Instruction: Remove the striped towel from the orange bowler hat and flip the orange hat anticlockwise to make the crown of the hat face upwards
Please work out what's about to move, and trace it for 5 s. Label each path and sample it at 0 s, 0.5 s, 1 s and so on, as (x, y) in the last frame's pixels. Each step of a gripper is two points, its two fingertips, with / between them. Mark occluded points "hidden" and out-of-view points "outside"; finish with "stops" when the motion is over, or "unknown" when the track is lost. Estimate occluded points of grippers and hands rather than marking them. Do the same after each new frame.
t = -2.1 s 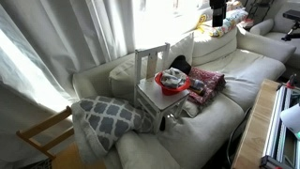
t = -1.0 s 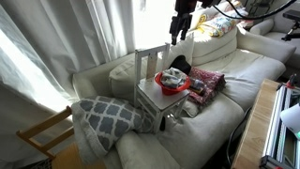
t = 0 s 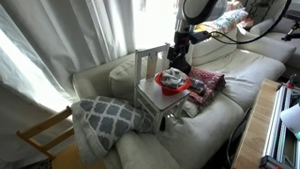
striped towel: (173, 78) (173, 78) (173, 79) (173, 79) (174, 79) (174, 77) (173, 71) (169, 57) (159, 30) (149, 21) (150, 31)
gripper: (180, 61)/(171, 66) (184, 72)/(175, 76) (180, 76)/(170, 78) (175, 79)/(166, 81) (170, 81)/(167, 81) (168, 74)/(167, 75) (172, 64)/(171, 65) (170, 45)/(169, 45) (160, 15)/(159, 15) (150, 0)/outside (156, 33)/(155, 33)

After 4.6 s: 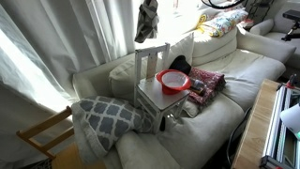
striped towel: (147, 20) (151, 33) (154, 47) (155, 53) (154, 53) stops
gripper: (150, 5)/(149, 5) (157, 38)/(157, 38) (163, 51)/(162, 51) (162, 52)/(161, 52) (157, 51)/(156, 51) (161, 54)/(154, 53) (168, 57)/(155, 56) (180, 55)/(168, 54) (198, 59)/(191, 57) (199, 62)/(193, 59) (199, 62)/(193, 59)

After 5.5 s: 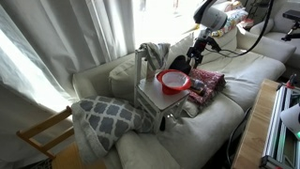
orange-red bowler hat: (173, 82) (173, 82) (173, 80) (172, 77) (172, 73) (177, 70) (186, 73) (185, 74) (183, 75) (179, 75) (176, 72)
gripper: (195, 69)/(188, 65) (191, 75)/(185, 70) (189, 80)/(183, 74) (184, 79)/(182, 76) (183, 72)/(182, 71) (187, 63)/(187, 63) (195, 63)/(195, 63) (195, 63)/(195, 63) (188, 59)/(188, 60) (183, 57)/(183, 58) (179, 52)/(179, 53)

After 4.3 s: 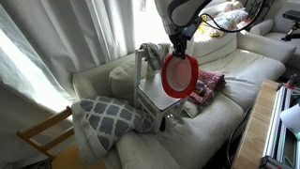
orange-red bowler hat: (180, 76) (177, 73) (175, 70) (172, 69) (171, 73) (170, 76) (167, 74) (164, 75) (163, 79) (165, 83) (166, 84)
gripper: (184, 58)/(184, 59) (181, 54)/(180, 55) (178, 52)/(177, 53) (176, 51)/(175, 52) (172, 57)/(171, 58) (172, 63)/(172, 64) (171, 55)/(171, 56) (170, 65)/(169, 66) (164, 76)/(164, 77) (159, 83)/(159, 84) (160, 81)/(157, 88)

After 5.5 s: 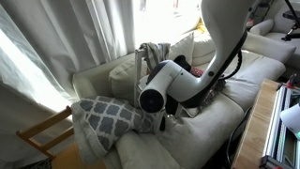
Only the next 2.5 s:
gripper: (159, 84)/(155, 99) (157, 80)/(153, 95) (162, 69)/(158, 82) (169, 59)/(165, 69) (177, 39)/(173, 46) (189, 21)/(185, 27)

